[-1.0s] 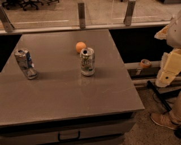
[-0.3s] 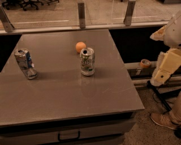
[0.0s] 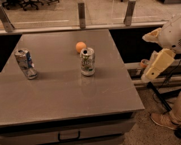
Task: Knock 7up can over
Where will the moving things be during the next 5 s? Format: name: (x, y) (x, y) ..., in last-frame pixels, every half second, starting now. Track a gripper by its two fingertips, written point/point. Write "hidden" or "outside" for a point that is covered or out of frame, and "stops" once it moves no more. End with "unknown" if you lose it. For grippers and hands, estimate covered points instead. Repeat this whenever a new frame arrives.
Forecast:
silver and green 7up can: (88, 62) (88, 62) (88, 62) (88, 62) (88, 62) (88, 62) (88, 62) (86, 62) (84, 56) (79, 58) (77, 62)
robot gripper with yellow fingers: (143, 80)/(143, 38) (127, 75)/(130, 35) (110, 72)/(119, 34) (106, 73)/(115, 36) (99, 79)/(106, 45) (93, 80)/(100, 47) (87, 76)/(92, 50) (82, 70)/(86, 54) (79, 64)/(82, 52) (79, 67)/(79, 55) (80, 71)/(77, 58)

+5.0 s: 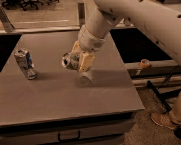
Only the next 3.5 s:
silver and green 7up can: (77, 62) (78, 64) (78, 68) (78, 71) (77, 74) stops
robot gripper with yellow fingers: (80, 71)/(77, 58) (82, 73)/(77, 59) (83, 76)/(78, 63) (83, 81)/(76, 65) (85, 85)/(72, 62) (90, 80)/(77, 53) (94, 75)/(81, 44) (97, 72)/(84, 38)

